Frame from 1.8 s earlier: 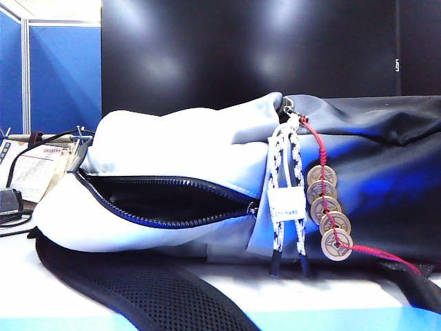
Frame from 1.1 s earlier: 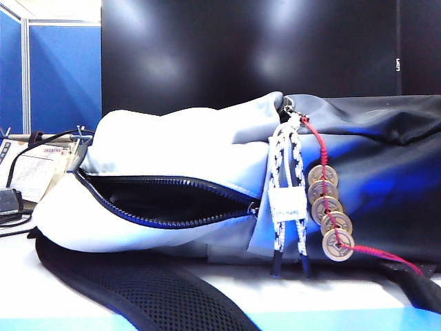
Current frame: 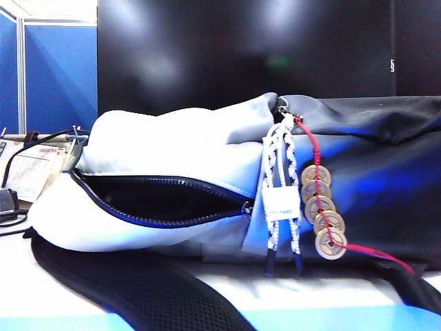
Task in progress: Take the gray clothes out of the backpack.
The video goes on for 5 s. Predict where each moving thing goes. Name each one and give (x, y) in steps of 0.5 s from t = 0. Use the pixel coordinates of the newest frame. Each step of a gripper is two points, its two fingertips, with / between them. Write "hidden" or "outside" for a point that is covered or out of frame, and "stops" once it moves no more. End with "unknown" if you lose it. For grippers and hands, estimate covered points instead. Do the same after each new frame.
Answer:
white and dark gradient backpack: (248, 188) (248, 188) (248, 190) (248, 187) (252, 176) (256, 171) (255, 173) (255, 174) (256, 175) (257, 177) (255, 191)
gray clothes: hidden hidden hidden (203, 181) (207, 163) (210, 150) (213, 156) (216, 160) (175, 138) (78, 115) (38, 114)
robot's left gripper: outside outside outside outside outside (60, 82)/(90, 46) (160, 161)/(196, 150) (208, 173)/(244, 166) (156, 131)/(158, 131) outside outside
robot's right gripper: outside (99, 9)/(148, 60) (86, 94)/(152, 110) (126, 137)/(129, 137) (222, 2)/(223, 2) outside/(223, 0) (217, 0)/(218, 1) (216, 1)/(217, 2) (221, 7)/(222, 8) (228, 16)/(229, 17) (195, 58)/(196, 58)

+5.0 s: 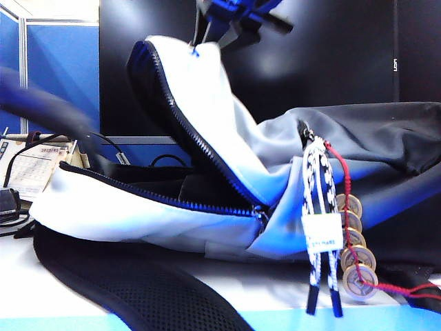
white and dark gradient backpack: (255, 191) (254, 195) (254, 201) (254, 205) stops
gray clothes: (38, 114) (26, 156) (17, 197) (11, 168) (37, 157) (52, 157) stops
robot's left gripper: outside outside outside outside outside outside/(3, 63) outside stops
robot's right gripper: (195, 57)/(196, 58) (179, 95)/(180, 96) (135, 89)/(181, 109) (146, 51)/(190, 72) outside outside outside outside outside outside outside

